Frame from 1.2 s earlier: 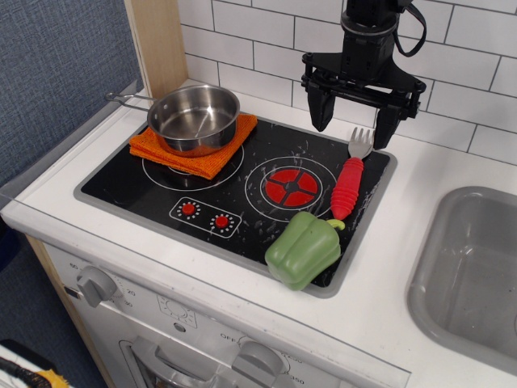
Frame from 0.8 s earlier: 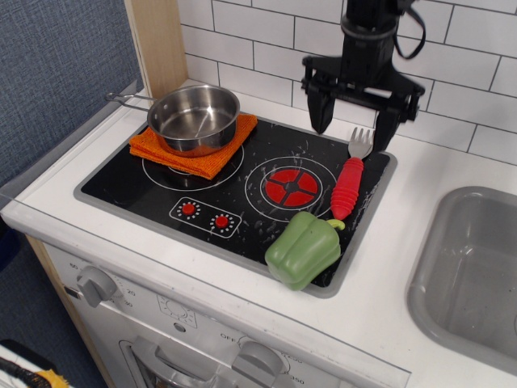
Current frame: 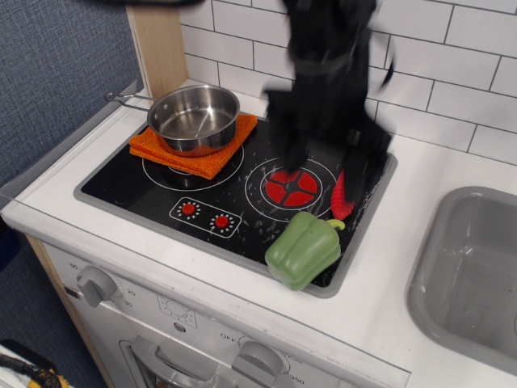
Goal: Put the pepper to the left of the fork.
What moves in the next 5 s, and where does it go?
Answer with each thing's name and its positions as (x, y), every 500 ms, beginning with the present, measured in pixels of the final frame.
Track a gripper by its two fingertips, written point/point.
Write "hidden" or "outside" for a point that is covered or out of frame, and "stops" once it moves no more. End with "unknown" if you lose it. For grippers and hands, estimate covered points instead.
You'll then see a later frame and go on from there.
green bell pepper: (304, 251) (306, 250) (316, 245) (321, 243) (320, 243) (320, 240) (311, 199) (303, 154) (303, 143) stops
black robot gripper: (292, 175)/(353, 204) (244, 258)/(301, 298) (260, 253)/(316, 294) (262, 243)/(317, 284) (262, 240)/(315, 280) (268, 250)/(317, 288) (265, 217)/(313, 248) (263, 177)/(313, 196) (268, 165)/(315, 175) (271, 148)/(320, 160) (275, 124)/(329, 137)

